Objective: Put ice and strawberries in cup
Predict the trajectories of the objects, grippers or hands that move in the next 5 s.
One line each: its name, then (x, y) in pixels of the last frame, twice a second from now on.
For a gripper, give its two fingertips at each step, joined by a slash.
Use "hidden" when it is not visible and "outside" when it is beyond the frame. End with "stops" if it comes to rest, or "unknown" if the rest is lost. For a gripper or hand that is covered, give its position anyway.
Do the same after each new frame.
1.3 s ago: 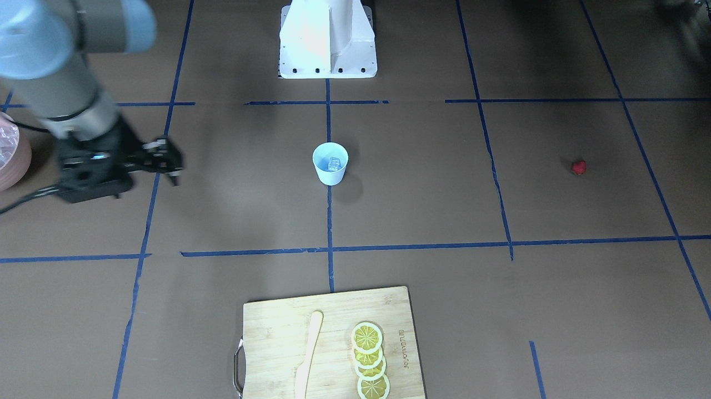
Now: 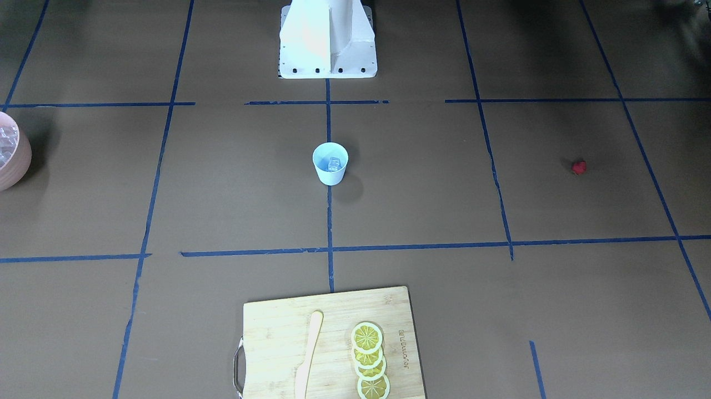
red strawberry: (579, 167) (579, 167) (579, 167) (579, 167) (579, 167) (579, 168) (579, 168) (579, 168) (575, 165) (541, 159) hidden
right gripper: outside outside outside (589, 157)/(629, 159) (573, 165)/(611, 167) (569, 169)/(601, 170) (570, 171)/(594, 172) (572, 173)/(587, 173) (567, 169)/(581, 170) (532, 163)/(548, 164) (481, 160)/(496, 159)

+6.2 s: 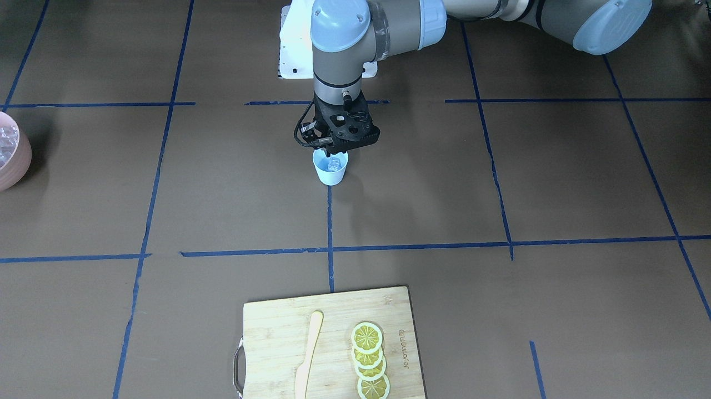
right gripper: (327, 155)/(332, 152) (324, 155)/(336, 150) (353, 154)/(374, 150) (464, 155)/(500, 158) (576, 156)/(626, 165) outside outside outside outside outside outside

